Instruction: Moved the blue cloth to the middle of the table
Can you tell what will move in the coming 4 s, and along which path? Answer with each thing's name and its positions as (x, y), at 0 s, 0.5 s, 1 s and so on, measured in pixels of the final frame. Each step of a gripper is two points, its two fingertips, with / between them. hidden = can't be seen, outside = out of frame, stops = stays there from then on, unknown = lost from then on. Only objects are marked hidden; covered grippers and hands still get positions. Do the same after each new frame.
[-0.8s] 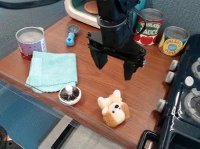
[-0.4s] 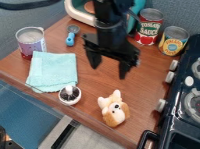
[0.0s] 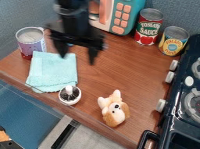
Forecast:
light blue cloth: (53, 72) (53, 72) (53, 72) (61, 71) (80, 70) (101, 67) (122, 65) (132, 66) (136, 70)
black robot gripper: (63, 58)/(92, 65) (23, 62)/(50, 66) (25, 71)/(50, 75) (45, 76)/(67, 80) (67, 74)/(88, 78) (88, 70)/(109, 75) (109, 67)/(130, 72) (121, 59)/(143, 64) (126, 49)/(151, 55)

